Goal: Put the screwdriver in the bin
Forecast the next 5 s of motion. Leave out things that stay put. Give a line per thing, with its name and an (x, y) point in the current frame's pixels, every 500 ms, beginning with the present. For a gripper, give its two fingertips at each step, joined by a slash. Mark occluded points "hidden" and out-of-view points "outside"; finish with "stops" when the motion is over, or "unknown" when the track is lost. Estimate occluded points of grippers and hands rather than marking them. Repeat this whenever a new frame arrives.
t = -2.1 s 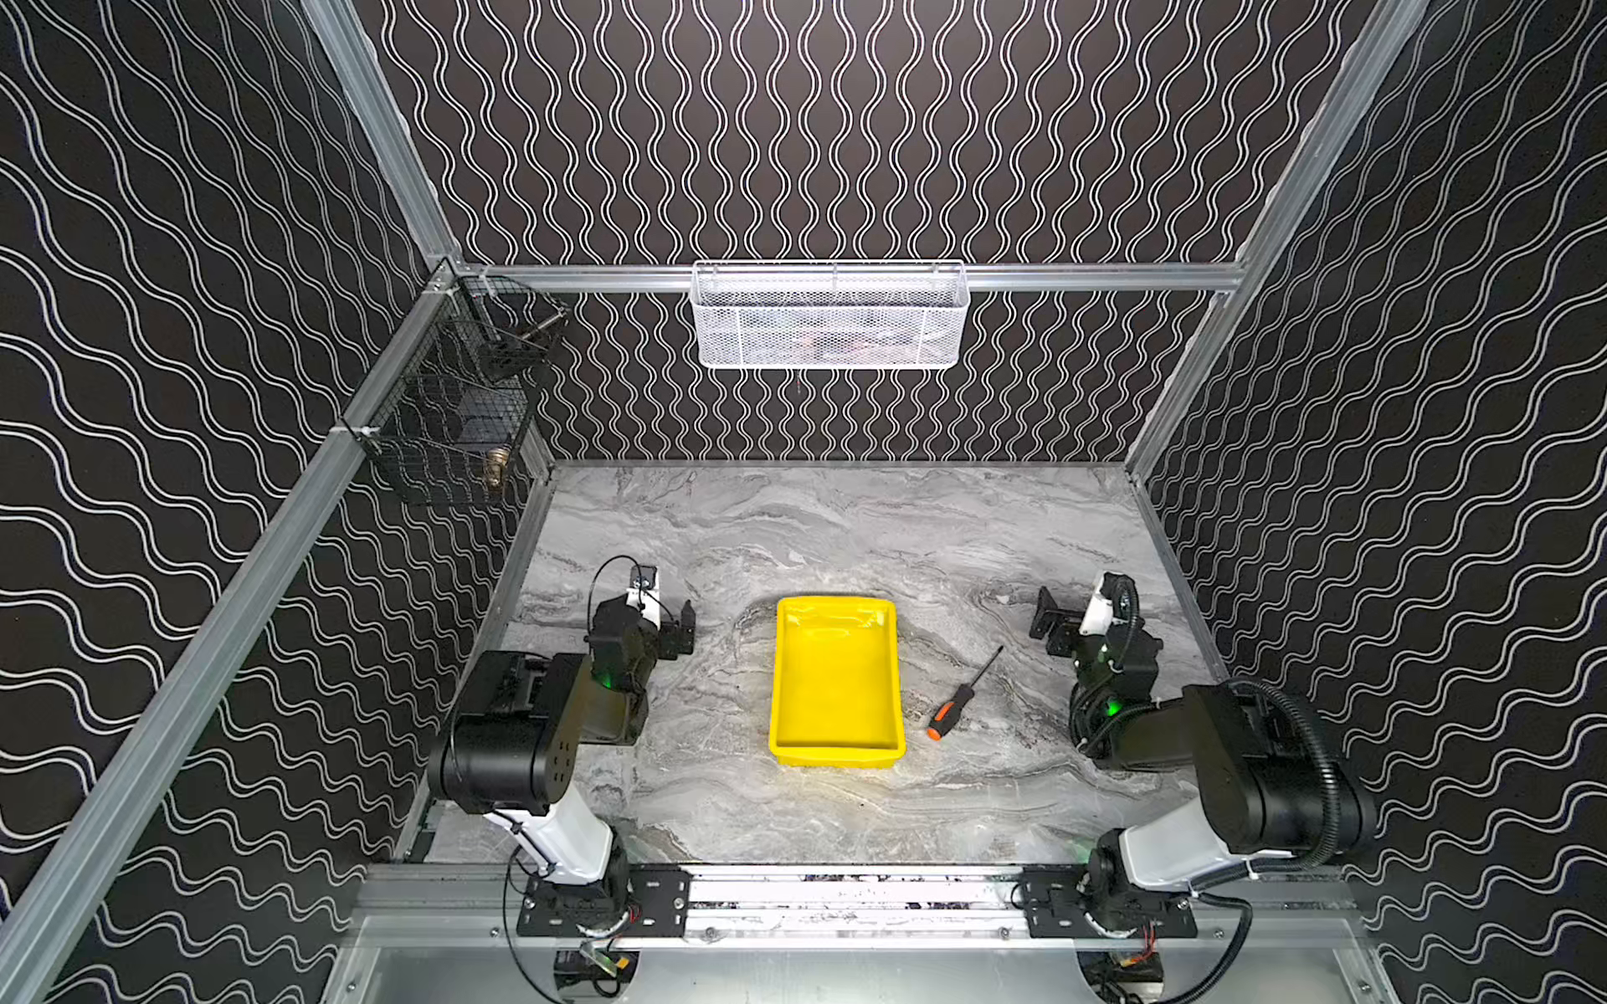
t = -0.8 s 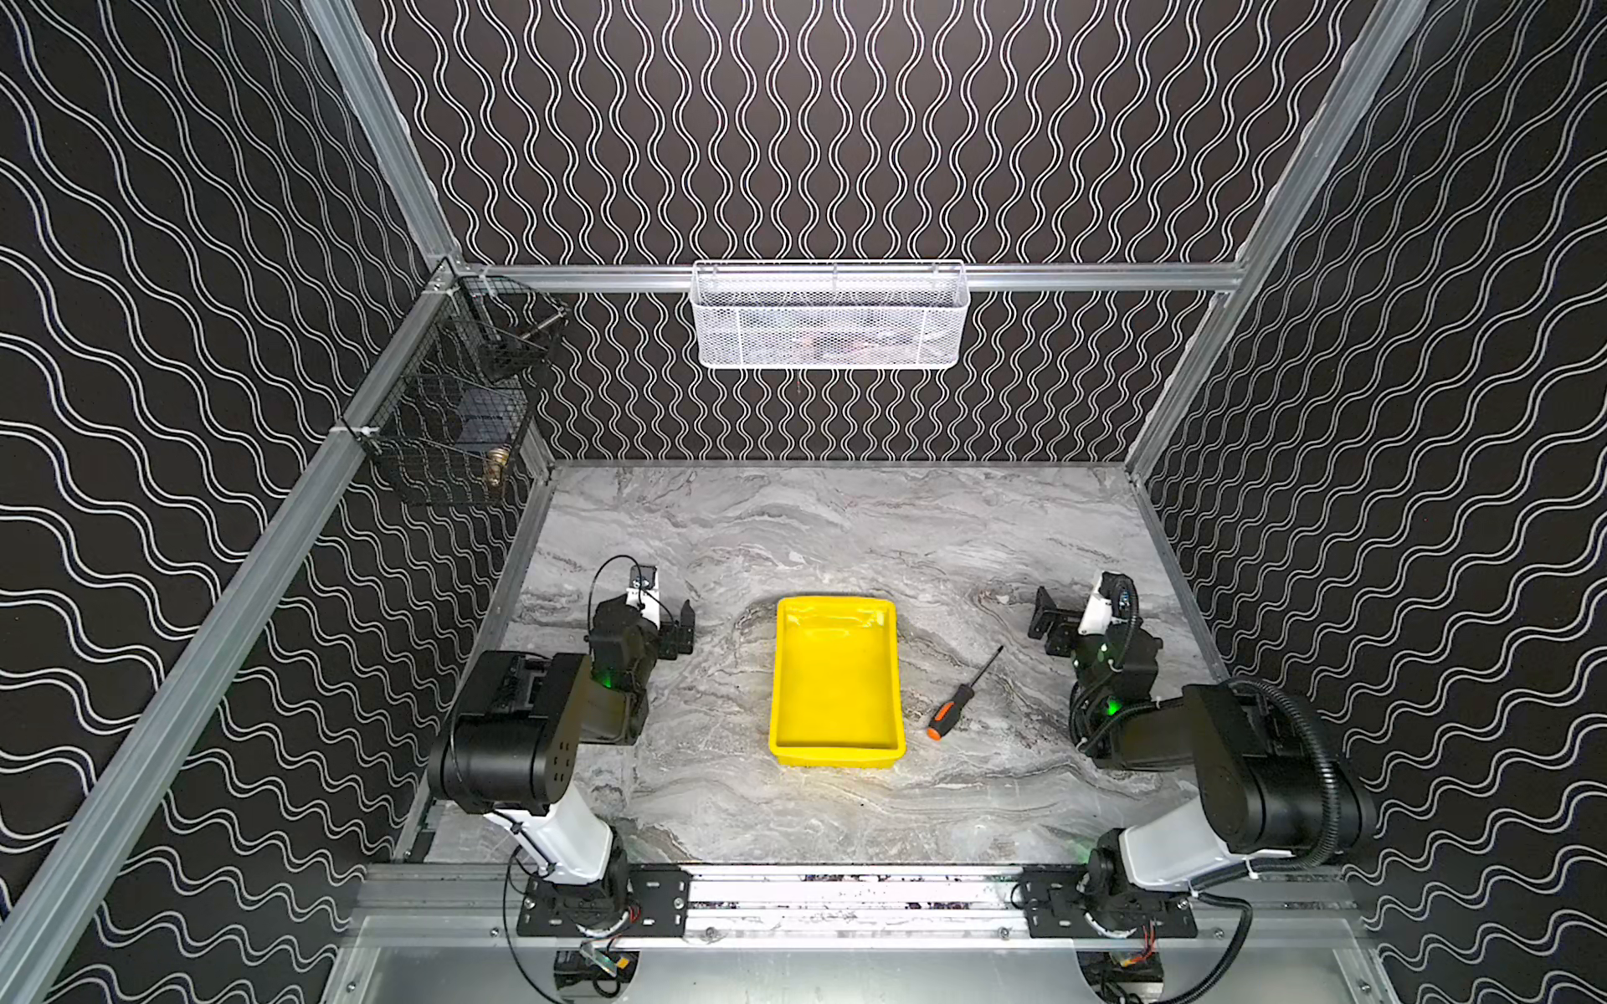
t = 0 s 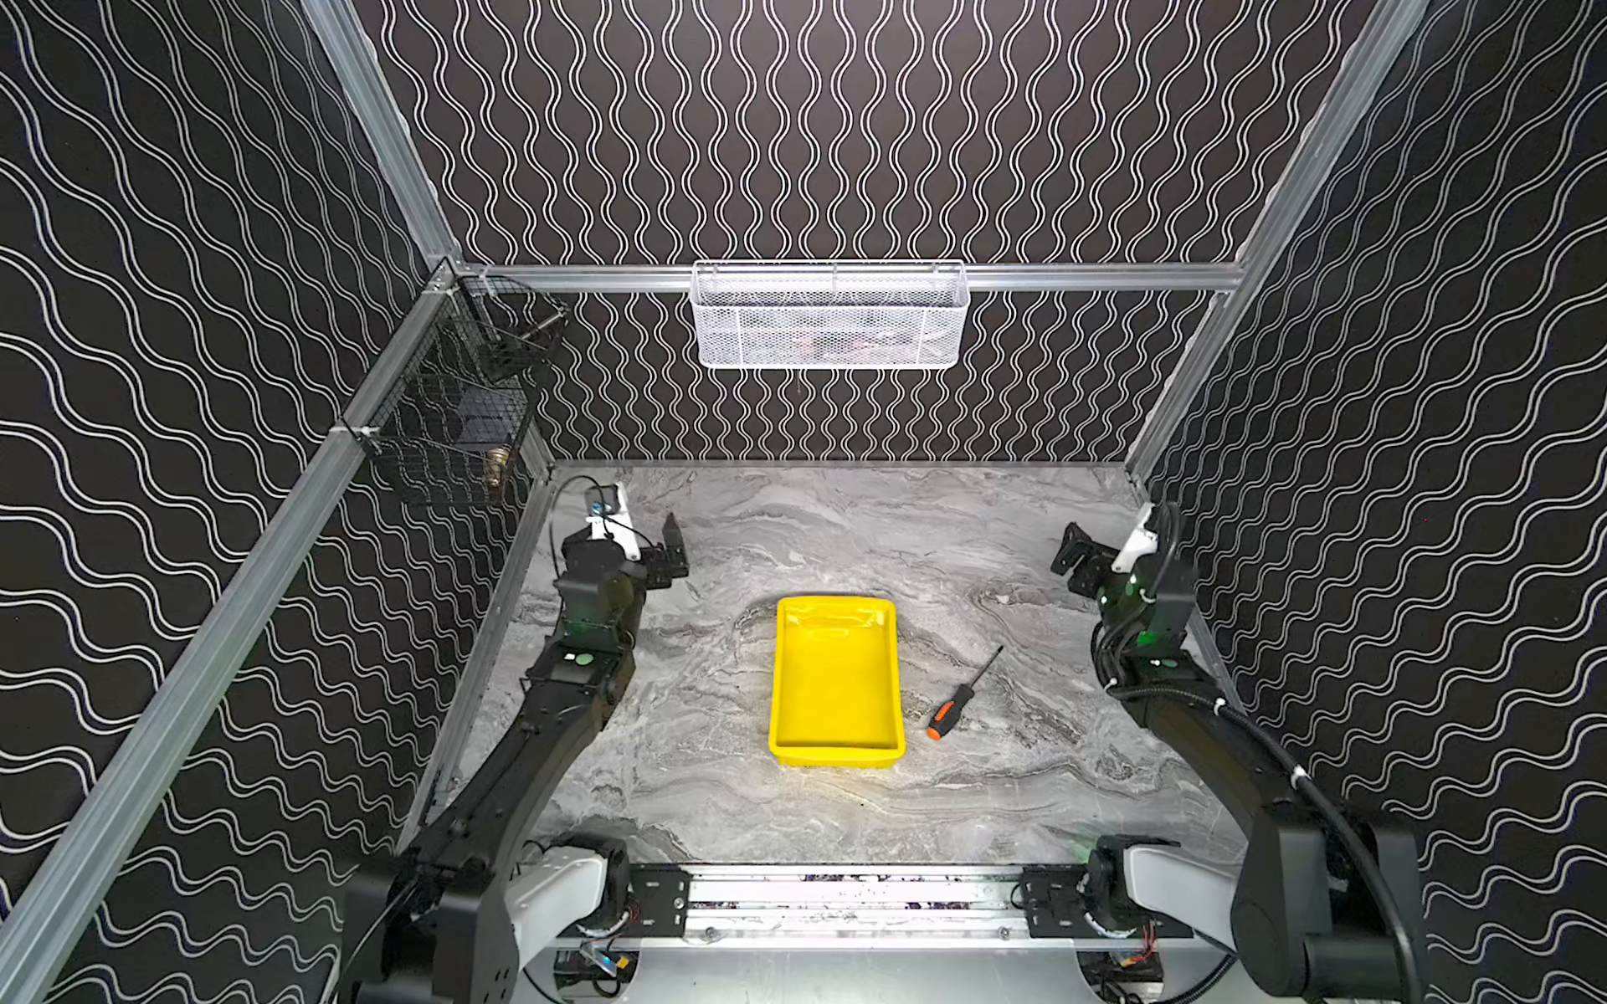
black and orange screwdriver: (962, 695) (962, 695) (962, 695) (962, 695) (961, 695) (959, 693) (952, 688) (956, 671) (943, 642) (854, 660) (834, 677)
robot's left gripper: (601, 523)/(672, 517) (628, 554)/(696, 547) (651, 605)/(714, 601) stops
robot's right gripper: (1070, 526)/(1132, 548) (998, 546)/(1053, 564) (948, 633)/(1004, 660) (940, 675)/(990, 699) (940, 697)/(976, 712) (938, 705)/(965, 715) (943, 701)/(960, 707) (951, 682)/(968, 686) (939, 642)/(956, 642) (848, 677)/(864, 669) (833, 699)/(848, 689)

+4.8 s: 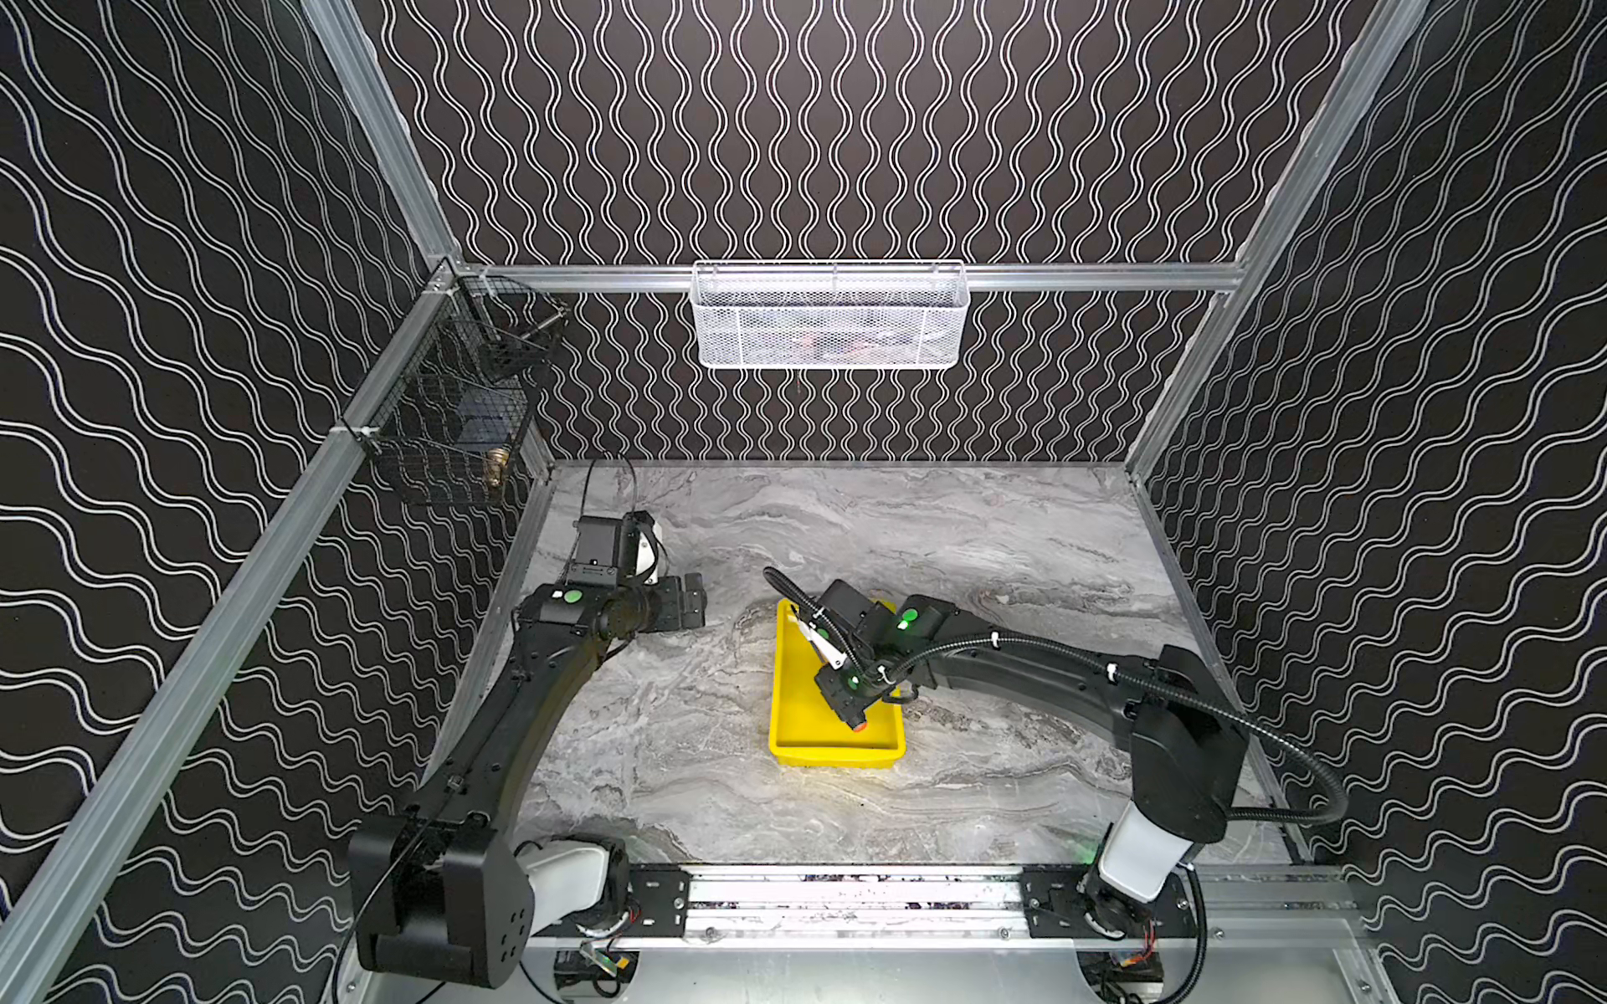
robot's left gripper: (642, 604)/(705, 599) (641, 604)/(705, 599) (638, 605)/(702, 599) (638, 605)/(702, 600) (638, 606)/(702, 600) (638, 605)/(702, 600) (646, 598)/(709, 594) (645, 582)/(708, 581) (618, 575)/(687, 573) (602, 576)/(673, 575) (601, 603)/(669, 596)
robot's right gripper: (831, 698)/(845, 688) (838, 703)/(853, 692) (838, 705)/(851, 694) (840, 708)/(853, 697) (837, 707)/(856, 693) (823, 674)/(853, 653) (888, 581)/(936, 568) (941, 554)/(1005, 549) (1011, 539)/(1081, 548) (1037, 550)/(1111, 566) (1047, 558)/(1121, 579)

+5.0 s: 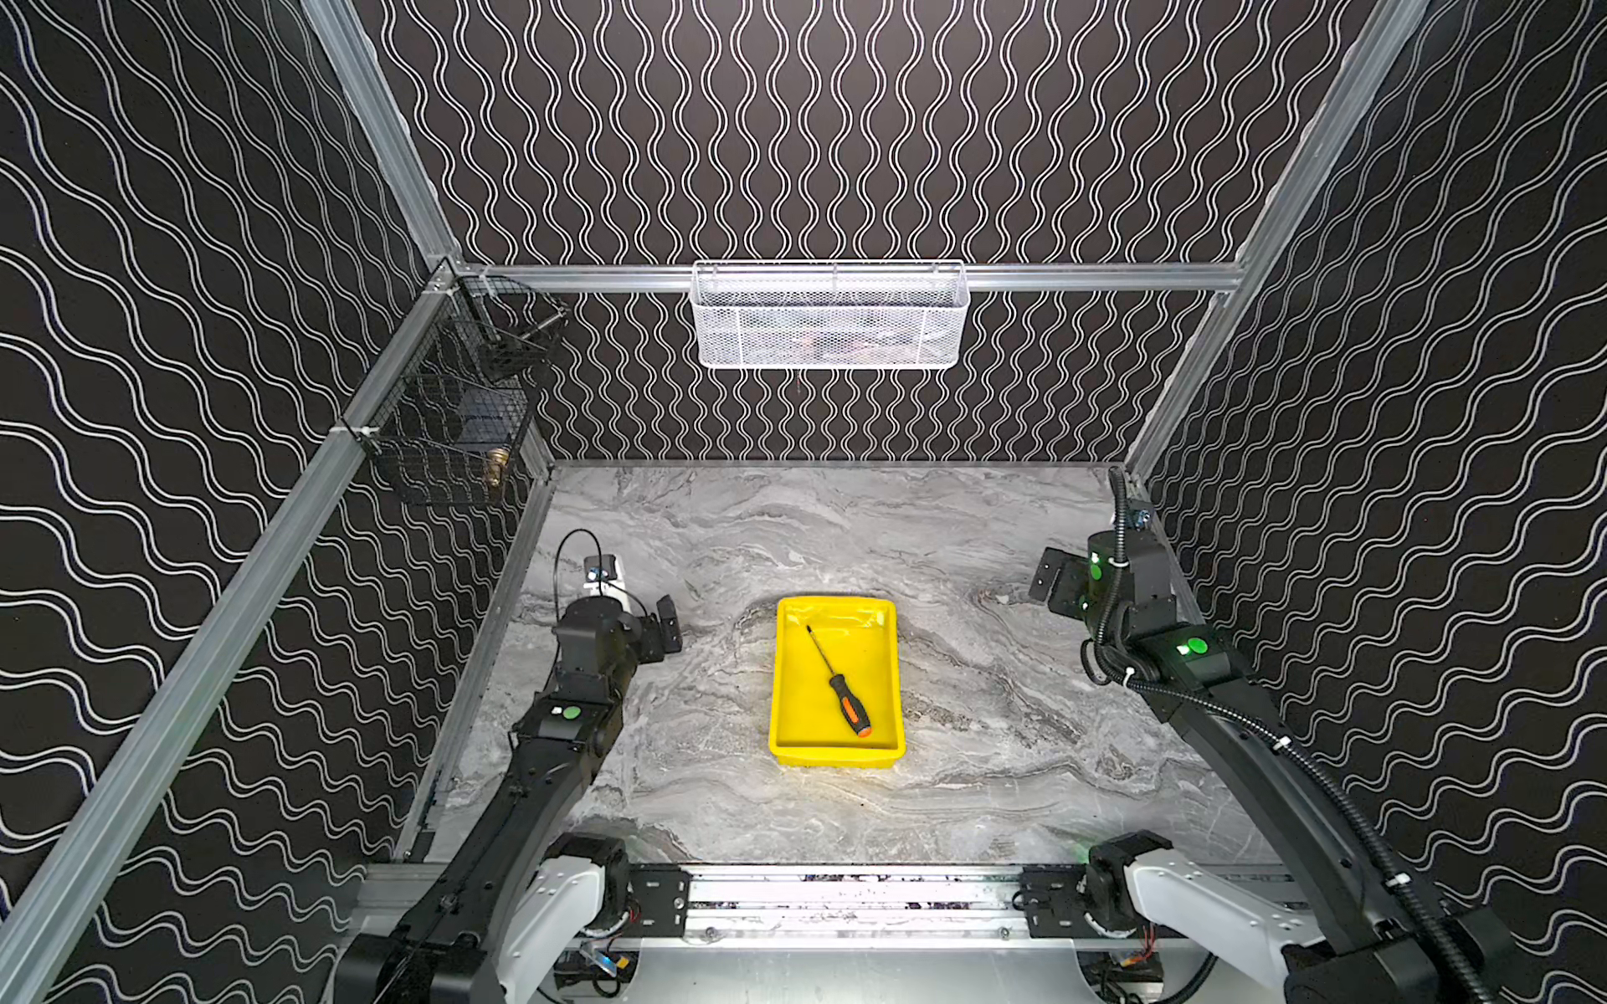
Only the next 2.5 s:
robot's right gripper: (1047, 558)/(1121, 578) (1020, 555)/(1091, 565) (1026, 576)/(1091, 581) (1028, 603)/(1089, 607) (1041, 595)/(1102, 603) (1041, 595)/(1102, 603)

